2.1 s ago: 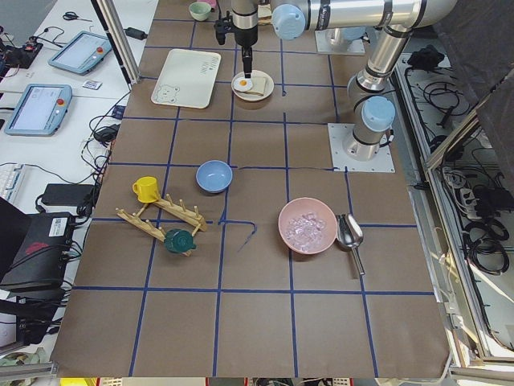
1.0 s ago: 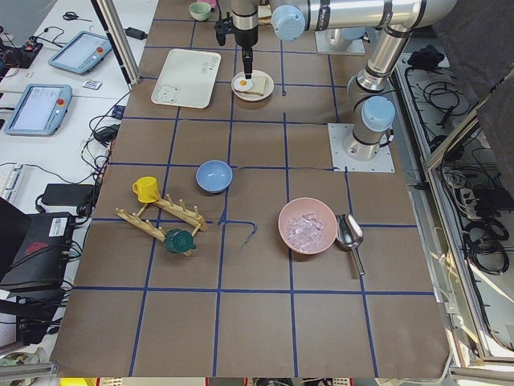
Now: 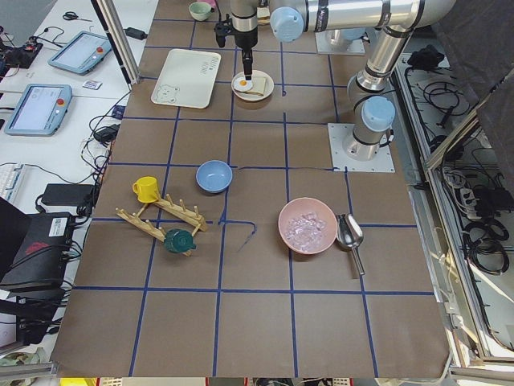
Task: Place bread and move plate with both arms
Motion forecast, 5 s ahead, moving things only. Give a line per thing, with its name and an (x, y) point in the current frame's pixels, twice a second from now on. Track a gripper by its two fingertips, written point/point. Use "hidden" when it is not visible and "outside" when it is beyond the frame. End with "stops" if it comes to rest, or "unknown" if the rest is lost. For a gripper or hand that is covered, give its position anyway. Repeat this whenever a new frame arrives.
robot's right gripper: outside outside outside outside outside outside outside (252, 6)/(251, 3) (254, 10)/(254, 7) stops

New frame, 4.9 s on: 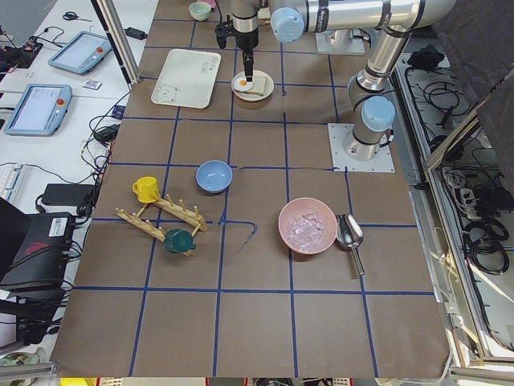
top bread slice: hidden hidden hidden hidden hidden (250, 64) (253, 76) (253, 80) stops
robot's left gripper: (250, 83)/(248, 66) (250, 83)/(248, 66) (250, 83)/(248, 67) (250, 84)/(249, 67) (249, 84)/(248, 67) (249, 84)/(248, 68) (249, 85)/(248, 68) (249, 85)/(248, 68) (249, 85)/(247, 68) (248, 89)/(247, 73) (250, 97)/(248, 81)
robot's right gripper: (257, 10)/(257, 10) (257, 7)/(257, 7) outside outside (244, 38)/(243, 38) (248, 62)/(247, 62) (250, 69)/(250, 68) (250, 72)/(250, 72) (249, 73)/(249, 72) (237, 58)/(235, 51) (233, 23)/(228, 13)

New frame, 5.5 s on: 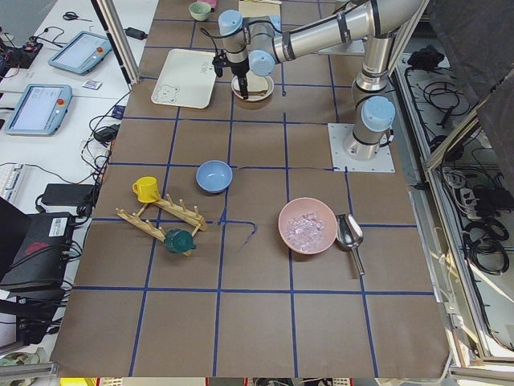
top bread slice: (254, 83) hidden hidden hidden hidden hidden (234, 74) (211, 69) hidden hidden hidden
round cream plate: (252, 85) (252, 85) (252, 85) (252, 85) (251, 85) (245, 81) (232, 76) (210, 71) (199, 72) (188, 74) (186, 75)
robot's left gripper: (246, 101)/(244, 86) (249, 106)/(246, 94) (252, 107)/(250, 97) (254, 107)/(252, 98) (252, 103)/(252, 102) (244, 96)/(244, 95) (234, 92)/(234, 91) (207, 87)/(207, 86) (183, 89)/(184, 89) (179, 90)/(179, 89) (180, 91)/(183, 78)

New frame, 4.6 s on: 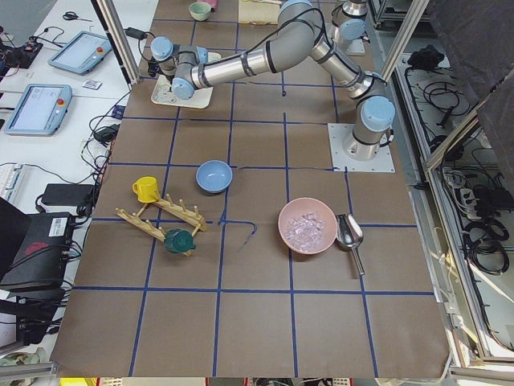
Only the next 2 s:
robot's left gripper: (180, 89)/(180, 88) (179, 92)/(183, 77) (184, 91)/(188, 74) (208, 76)/(211, 58) (232, 73)/(231, 55)

